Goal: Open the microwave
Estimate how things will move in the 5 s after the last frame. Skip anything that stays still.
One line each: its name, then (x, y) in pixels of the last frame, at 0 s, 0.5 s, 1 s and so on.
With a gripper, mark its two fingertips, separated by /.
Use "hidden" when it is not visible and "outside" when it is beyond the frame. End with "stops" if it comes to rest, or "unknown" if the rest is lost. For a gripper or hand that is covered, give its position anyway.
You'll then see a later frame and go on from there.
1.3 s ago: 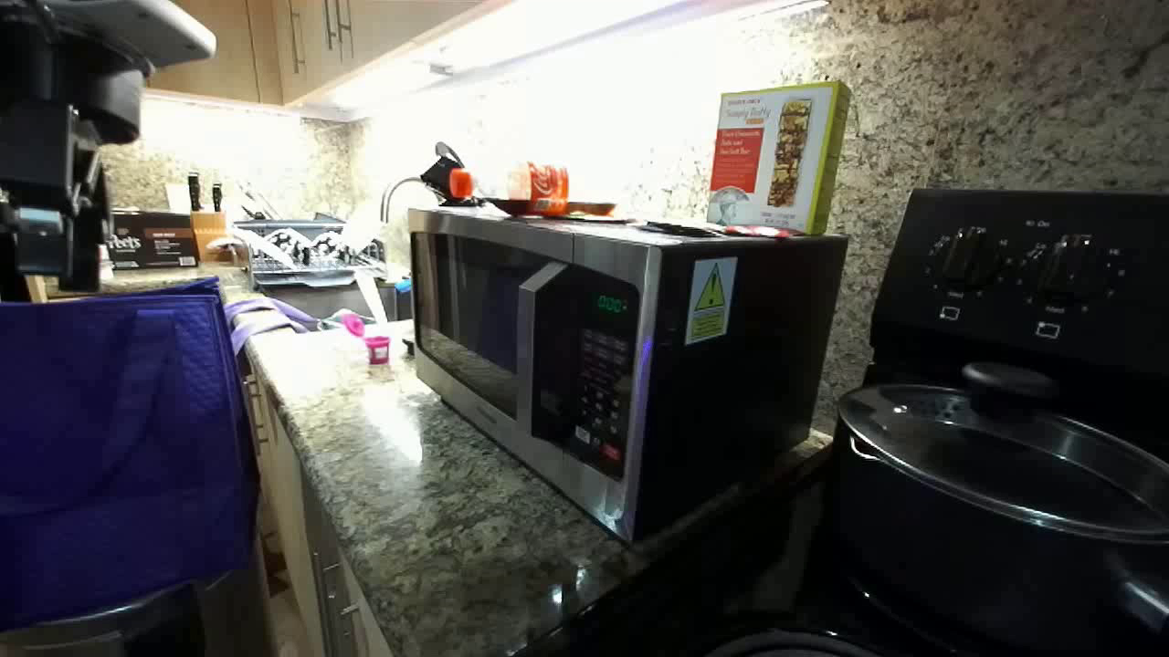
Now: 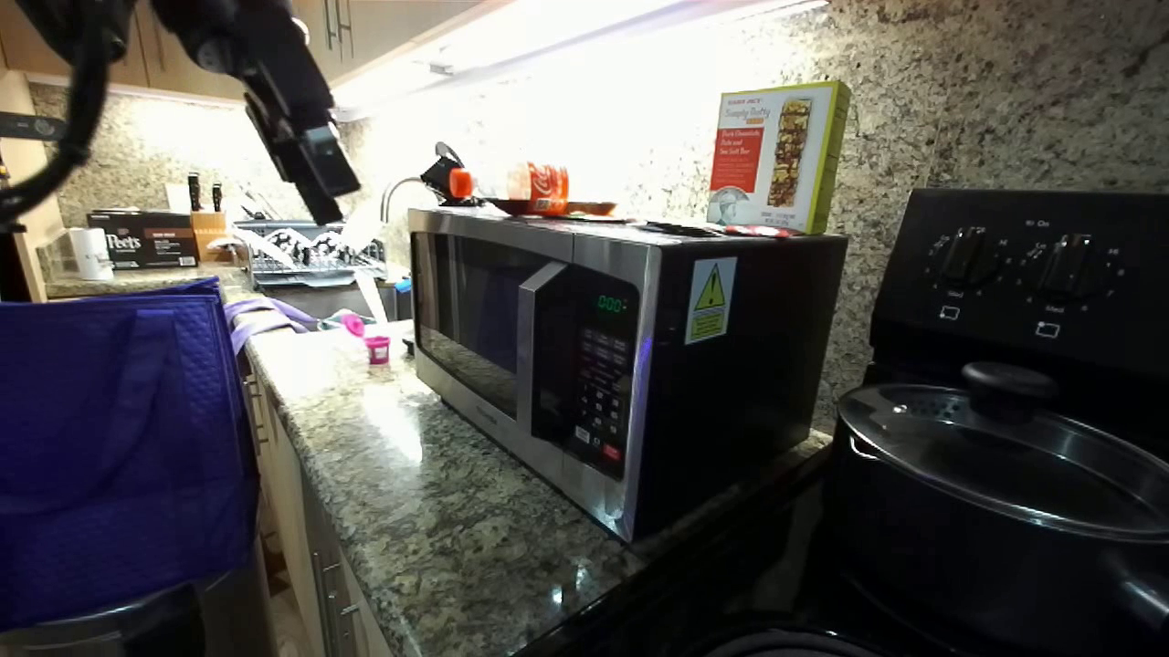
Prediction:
gripper: (348, 195)/(336, 223) (452, 235)/(412, 241) (496, 248)/(444, 253) (533, 284)/(479, 285) (550, 298)/(509, 298) (544, 301)/(525, 301) (491, 326)/(478, 321) (418, 317)/(407, 309) (412, 301)/(401, 293) (516, 219)/(481, 216) (556, 245)/(512, 225)

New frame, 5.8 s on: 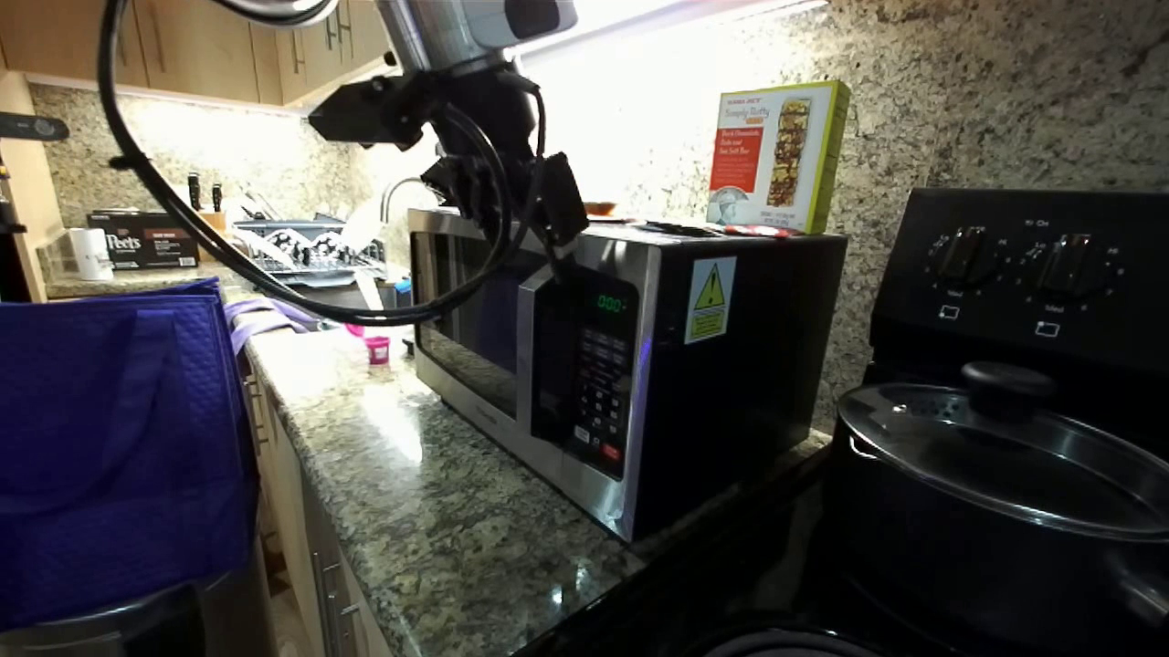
gripper: (567, 281)/(510, 263) (576, 305)/(533, 291) (564, 304)/(543, 296) (562, 301)/(541, 294) (520, 281)/(502, 275) (521, 277)/(486, 265) (551, 299)/(497, 276) (570, 310)/(515, 283) (561, 319)/(532, 298) (560, 322)/(542, 310) (557, 321)/(540, 311)

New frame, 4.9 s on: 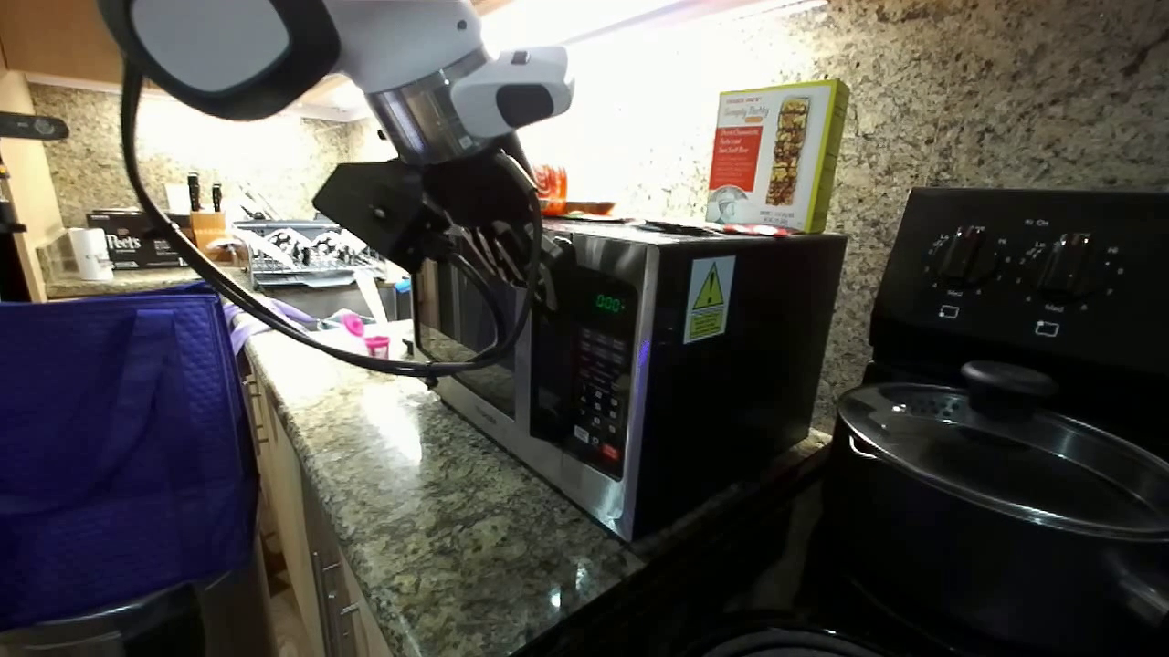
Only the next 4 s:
microwave door with handle: (480, 330) (470, 339) (455, 344) stops
gripper: (559, 321)/(541, 311) (515, 340)/(499, 329) (465, 356)/(445, 335) (427, 380)/(399, 339) (375, 361)/(355, 322) (241, 271)/(241, 253) (252, 146)/(214, 146) (185, 137)/(154, 126) (146, 116)/(147, 114)

